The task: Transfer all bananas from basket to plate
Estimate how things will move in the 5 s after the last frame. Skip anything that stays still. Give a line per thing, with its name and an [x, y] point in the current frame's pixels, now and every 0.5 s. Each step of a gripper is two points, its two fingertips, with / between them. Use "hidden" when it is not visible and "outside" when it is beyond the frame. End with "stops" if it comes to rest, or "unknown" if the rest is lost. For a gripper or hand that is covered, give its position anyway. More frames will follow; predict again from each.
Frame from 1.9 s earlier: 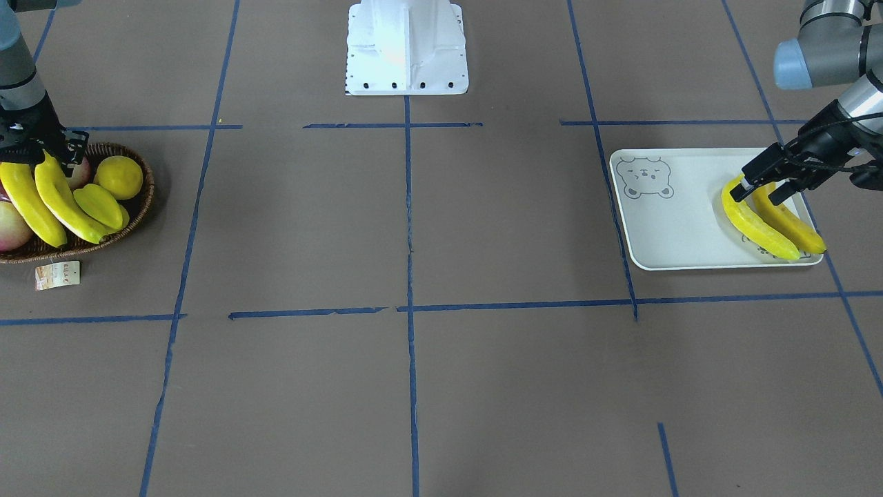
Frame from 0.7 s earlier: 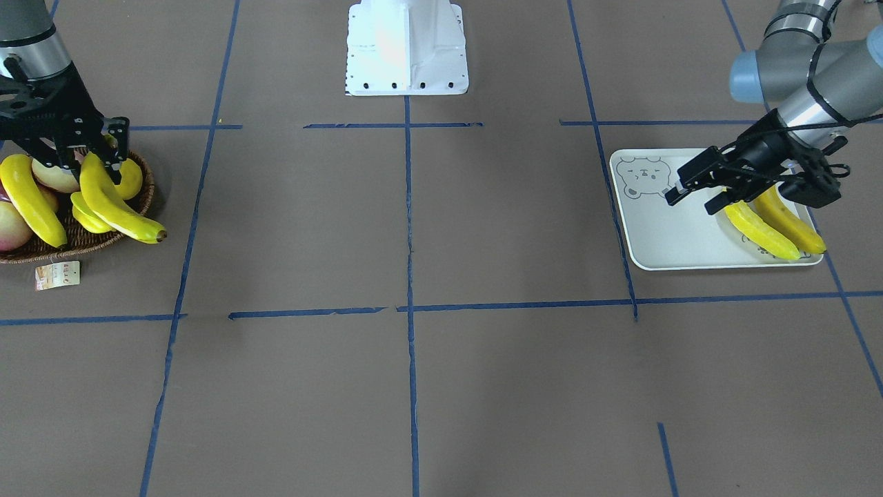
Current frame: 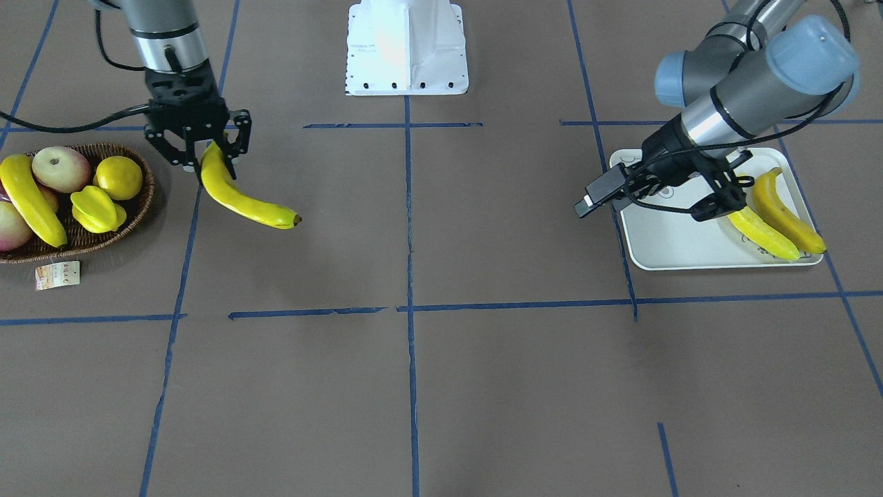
yellow banana: [240, 197] [309, 197] [375, 196] [389, 191] [394, 189] [394, 189] [395, 189] [395, 189] [395, 188] [409, 200] [431, 213]
robot's left gripper: [615, 208]/[581, 213] [554, 211]/[517, 231] [498, 194]/[461, 221] [451, 183]/[416, 215] [444, 188]/[410, 222] [442, 193]/[409, 225] [437, 199]/[408, 226] [433, 201]/[408, 224] [428, 207]/[413, 220] [430, 208]/[416, 220] [432, 212]/[420, 223]
robot's right gripper: [231, 179]/[204, 184] [313, 167]/[288, 168] [363, 177]/[339, 177] [380, 174]/[357, 174] [384, 172]/[360, 172] [384, 171]/[360, 171] [384, 171]/[360, 171] [384, 171]/[361, 171] [385, 171]/[361, 171] [397, 168]/[356, 168] [408, 157]/[354, 159]

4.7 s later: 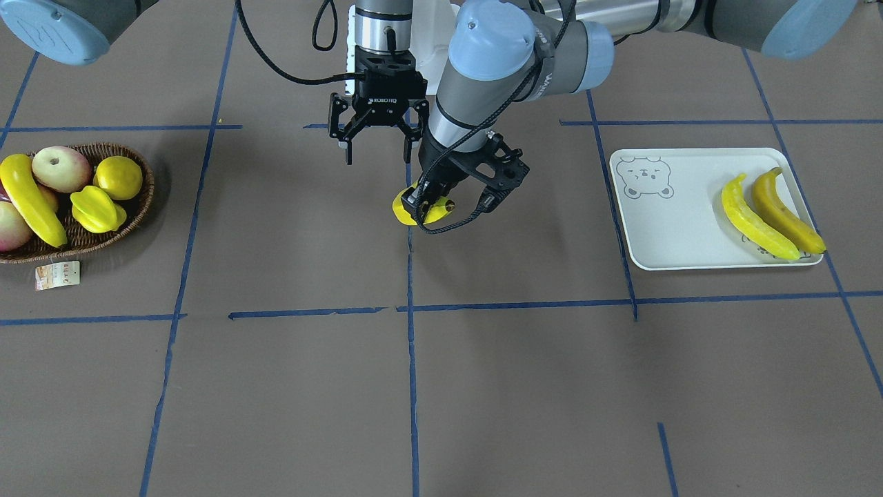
yellow banana: [419, 208] [440, 217] [464, 223] [541, 195] [619, 166] [663, 158] [680, 168] [697, 177] [709, 189] [719, 201] [724, 211]
robot's left gripper: [431, 209]/[418, 221] [436, 215]/[424, 227] [484, 227]/[472, 238] [584, 202]/[572, 211] [649, 158]/[633, 165] [684, 155]/[668, 163] [697, 169]/[683, 178] [707, 181]/[695, 188] [717, 192]/[705, 198] [732, 213]/[721, 220] [766, 236]/[745, 249]
robot's right gripper: [405, 163]/[352, 164] [409, 147]/[355, 151] [394, 129]/[338, 136] [339, 141]/[282, 149] [273, 156]/[212, 168] [248, 159]/[186, 172] stops

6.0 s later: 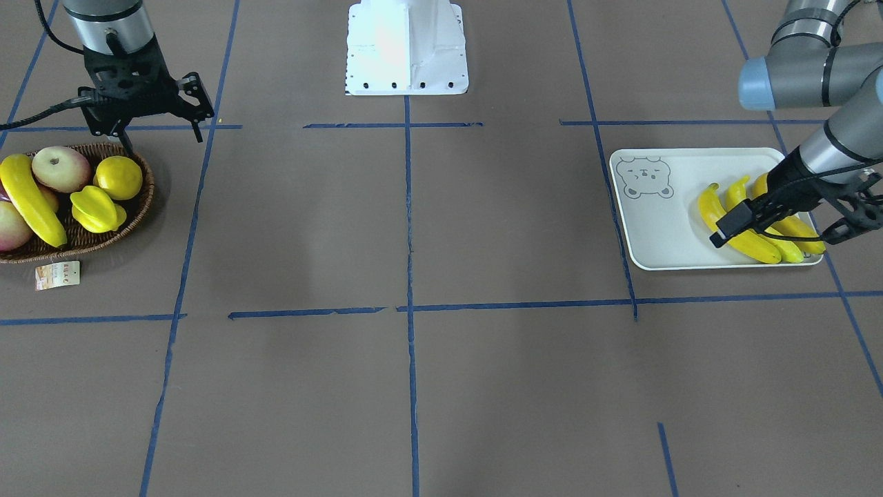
yellow banana: [30, 200] [30, 200] [30, 200] [30, 200] [31, 201] [33, 206] [25, 206] [44, 205] [123, 206] [202, 207] [289, 196]
robot's left gripper: [738, 229]/[699, 240] [727, 226]/[687, 235] [725, 224]/[686, 233] [726, 222]/[686, 231] [726, 222]/[686, 231] [724, 222]/[685, 231] [724, 222]/[684, 230] [715, 221]/[675, 228] [690, 218]/[649, 223] [626, 212]/[587, 217] [560, 195]/[522, 199]
robot's right gripper: [178, 136]/[114, 149] [91, 134]/[30, 155] [53, 157]/outside [44, 168]/outside [41, 173]/outside [37, 181]/[15, 190] [32, 180]/[9, 189] [26, 173]/[2, 182] [96, 184]/[73, 194] [231, 177]/[212, 187] [350, 148]/[332, 160]

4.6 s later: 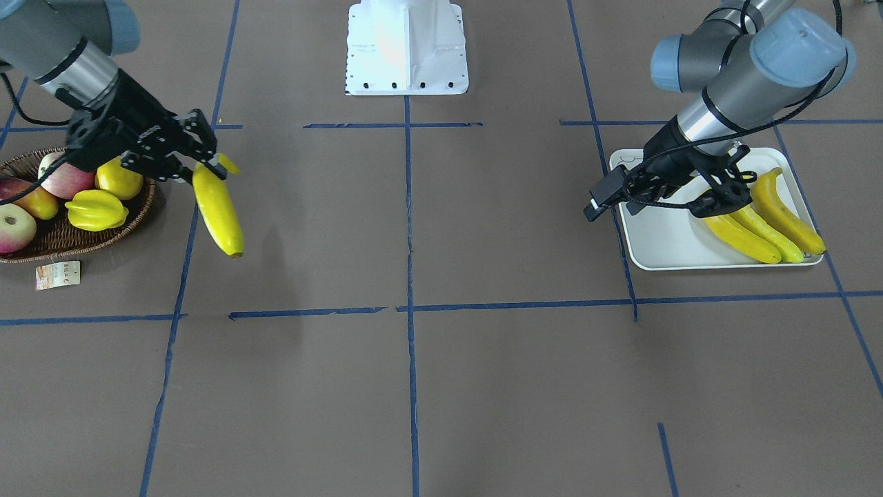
yellow banana: [217, 207] [304, 194] [392, 181] [438, 173] [443, 170] [447, 167] [448, 166] [468, 174] [529, 194] [598, 199] [667, 204]
robot's left gripper: [615, 210]/[576, 215] [551, 193]/[512, 197] [505, 181]/[465, 186] [471, 178]/[434, 183] [464, 181]/[430, 187] [458, 183]/[430, 188] [452, 186]/[435, 189] [465, 191]/[449, 195] [546, 221]/[533, 228] [630, 231]/[621, 244] [696, 220]/[686, 232]
robot's right gripper: [256, 173]/[238, 184] [366, 144]/[348, 156] [430, 141]/[412, 154] [446, 143]/[427, 155] [449, 139]/[431, 152] [453, 136]/[434, 149] [454, 135]/[432, 150] [452, 123]/[409, 151] [392, 140]/[345, 157] [315, 149]/[260, 158] [248, 152]/[189, 161]

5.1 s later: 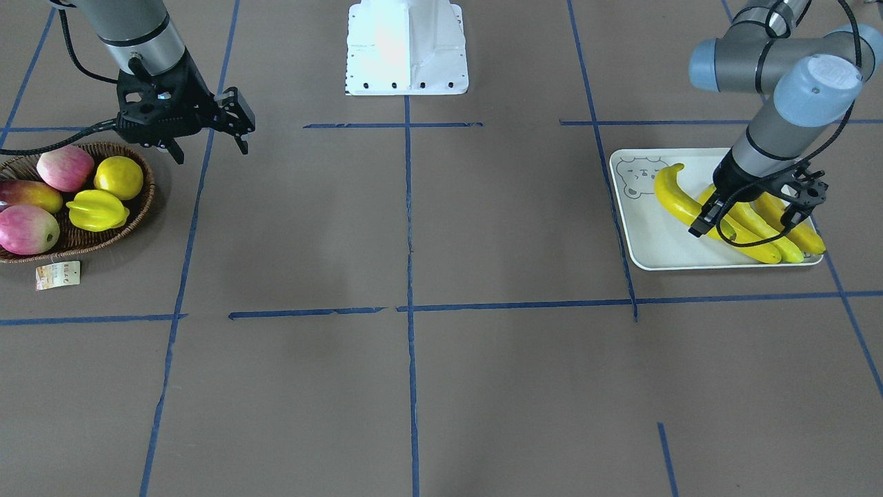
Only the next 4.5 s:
yellow banana: [687, 206] [695, 221] [700, 231] stops
robot's left gripper: [704, 222]/[695, 234] [722, 244]/[712, 256] [774, 240]/[746, 264] [843, 226]/[804, 234] outside/[857, 202] outside outside outside outside outside
robot's right gripper: [244, 151]/[185, 161] [242, 151]/[183, 160] [232, 154]/[173, 163] [143, 159]/[79, 173] [24, 151]/outside outside outside outside stops

